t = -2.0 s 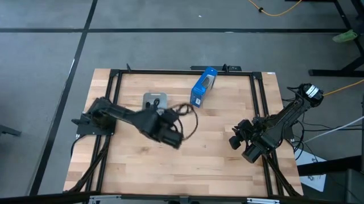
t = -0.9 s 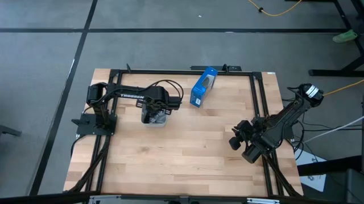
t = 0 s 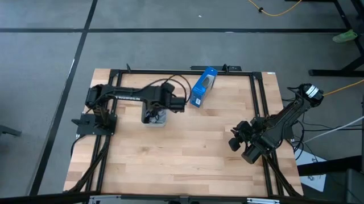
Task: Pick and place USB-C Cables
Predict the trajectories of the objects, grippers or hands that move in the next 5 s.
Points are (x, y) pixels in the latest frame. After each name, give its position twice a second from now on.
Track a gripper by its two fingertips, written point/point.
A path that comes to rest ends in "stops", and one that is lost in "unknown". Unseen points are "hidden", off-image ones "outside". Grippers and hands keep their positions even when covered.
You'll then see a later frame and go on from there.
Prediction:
robot's left gripper: (163, 96)/(164, 96) (159, 98)/(160, 99) (160, 106)/(161, 107) (162, 113)/(164, 116) (162, 113)/(165, 117) (163, 114)/(167, 117) (163, 105)/(167, 107) (160, 98)/(164, 100) (160, 98)/(165, 101) (160, 97)/(164, 99) (162, 97)/(162, 97)

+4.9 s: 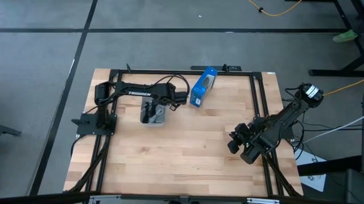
robot's left gripper: (161, 96)/(162, 97) (164, 95)/(165, 95) (158, 100)/(159, 100) (157, 99)/(159, 99) (156, 99)/(159, 99) (168, 117)/(170, 120) (153, 122)/(154, 125) (154, 121)/(154, 124) (151, 118)/(150, 120) (147, 115)/(146, 117) (145, 115)/(145, 117)
robot's right gripper: (230, 134)/(231, 133) (230, 135)/(231, 133) (229, 135)/(231, 133) (230, 135)/(231, 133) (230, 135)/(231, 134) (232, 139)/(233, 138) (222, 137)/(223, 135) (217, 139)/(217, 137) (223, 127)/(222, 125) (227, 122)/(226, 120) (230, 121)/(230, 119)

